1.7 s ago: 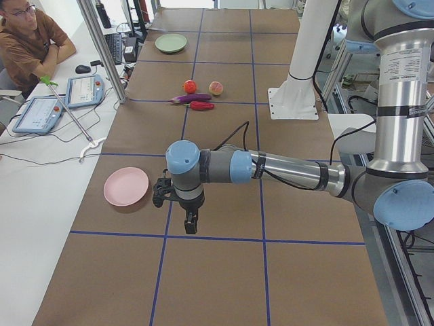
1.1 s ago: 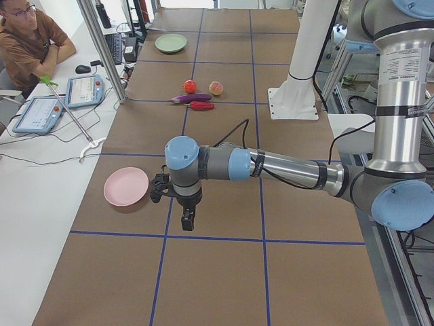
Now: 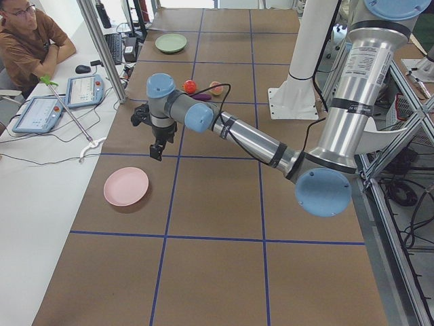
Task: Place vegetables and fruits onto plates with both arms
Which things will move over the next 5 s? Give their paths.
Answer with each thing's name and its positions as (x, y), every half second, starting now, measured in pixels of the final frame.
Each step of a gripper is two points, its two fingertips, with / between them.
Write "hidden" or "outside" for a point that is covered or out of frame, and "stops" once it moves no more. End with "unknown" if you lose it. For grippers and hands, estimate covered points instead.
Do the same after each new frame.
red chili pepper: hidden hidden (201, 105) (201, 105) (201, 105) (201, 105) (200, 105) (190, 104) (180, 104) (157, 124) (133, 146)
robot's left gripper: (160, 149)/(170, 133) (173, 113)/(178, 99) (182, 97)/(184, 85) (185, 105)/(186, 93) (191, 109)/(192, 97) (194, 111)/(195, 101) (196, 111)/(197, 104) (191, 107)/(192, 103) (172, 110)/(173, 106) (151, 120)/(151, 116) (127, 152)/(128, 147)
robot's right gripper: (211, 2)/outside (208, 1)/outside (207, 2)/outside (206, 4)/(206, 1) (204, 4)/(204, 1) (203, 4)/(204, 1) (202, 4)/(203, 1) (200, 3)/(201, 1) (194, 12)/(195, 10) (192, 32)/(194, 28) (199, 56)/(201, 50)

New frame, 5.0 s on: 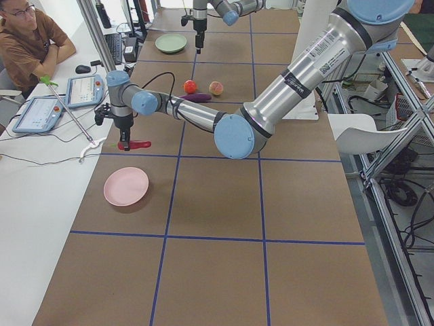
red chili pepper: (134, 145) (126, 165) (120, 183) (121, 185) (124, 194) stops
yellow-pink peach: (216, 88) (216, 88) (216, 88) (216, 88) (216, 88) (213, 85) (209, 81) (197, 63) (189, 49) (181, 36) (173, 28)
robot's left gripper: (128, 150)/(129, 146) (114, 178)/(115, 174) (112, 188)/(113, 184) (113, 190)/(114, 186) (111, 192)/(114, 182) (110, 192)/(113, 180) (109, 188)/(112, 177) (117, 157)/(121, 146) (151, 117)/(153, 106) (186, 98)/(187, 87) (202, 97)/(202, 87)
robot's right gripper: (198, 55)/(201, 49) (204, 69)/(206, 63) (206, 77)/(209, 69) (209, 83)/(211, 75) (214, 90)/(215, 81) (216, 93)/(218, 84) (212, 89)/(214, 82) (198, 68)/(200, 61) (188, 44)/(190, 38) (182, 32)/(183, 25) (173, 33)/(173, 26)

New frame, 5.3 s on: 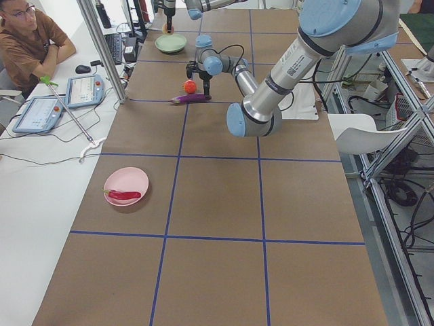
purple eggplant: (191, 98) (191, 98) (191, 98) (191, 98) (191, 98) (189, 98) (179, 96) (169, 95) (137, 112) (116, 124) (107, 134)
yellow-pink peach: (167, 29) (169, 33) (170, 37) (170, 40) stops
robot's left gripper: (207, 98)/(207, 88) (208, 98)/(208, 87) (206, 99)/(206, 89) (202, 102)/(202, 92) (201, 102)/(201, 93) (200, 102)/(201, 94) (197, 98)/(197, 94) (179, 97)/(179, 92) (150, 109)/(149, 104) (125, 131)/(125, 125) (116, 141)/(116, 135)
robot's right gripper: (169, 34)/(169, 27) (169, 39)/(169, 32) (170, 41)/(169, 32) (169, 39)/(168, 30) (167, 35)/(167, 27) (168, 31)/(167, 24) (168, 28)/(168, 22) (170, 31)/(172, 25) (176, 51)/(179, 45) (181, 69)/(184, 62) (185, 81)/(188, 73)

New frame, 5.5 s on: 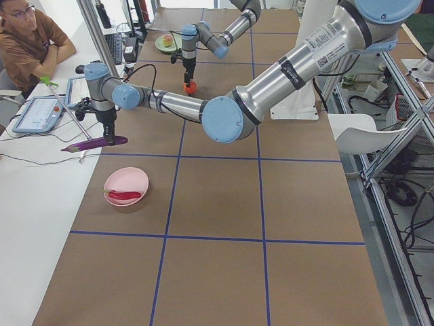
purple eggplant: (96, 143) (97, 146) (100, 149) (107, 158) (110, 172) (113, 180) stops
round red fruit: (190, 87) (189, 86) (187, 84) (178, 74) (171, 66) (164, 55) (163, 47) (163, 38) (164, 33) (169, 39) (171, 41)
robot's left gripper: (113, 145)/(113, 140) (113, 148)/(114, 142) (116, 151)/(117, 145) (122, 162)/(124, 157) (124, 178)/(126, 173) (123, 181)/(127, 174) (121, 169)/(128, 157) (127, 149)/(134, 138) (131, 141)/(136, 129) stops
robot's right gripper: (188, 88)/(191, 80) (190, 90)/(192, 82) (187, 87)/(189, 81) (176, 75)/(180, 70) (168, 66)/(172, 61) (163, 58)/(167, 54) (158, 44)/(161, 38) (160, 36)/(160, 29) (166, 38)/(166, 31) (172, 44)/(171, 37) (176, 47)/(175, 40)

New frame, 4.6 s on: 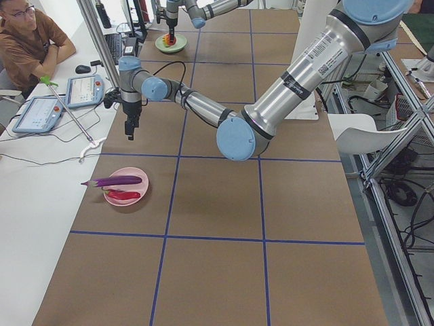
robot's left gripper: (131, 139)/(136, 128) (131, 139)/(136, 127) (132, 138)/(137, 126) (137, 136)/(143, 124) (156, 160)/(165, 146) (168, 172)/(176, 156) (167, 191)/(178, 174) (170, 218)/(180, 196) (175, 239)/(184, 215) (171, 236)/(180, 212) (175, 240)/(183, 216)
robot's right gripper: (173, 45)/(173, 38) (176, 47)/(175, 39) (174, 39)/(173, 31) (176, 17)/(175, 10) (190, 6)/(190, 1) (201, 6)/(200, 2) (204, 8)/(204, 3) (206, 9)/(207, 5) (209, 9)/(210, 5) (211, 5)/(213, 1) (215, 6)/(216, 2)

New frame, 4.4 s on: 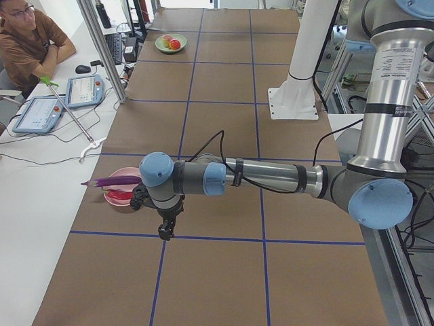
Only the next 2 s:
robot's left gripper: (172, 236)/(181, 212) (174, 239)/(182, 215) (178, 243)/(185, 218) stops

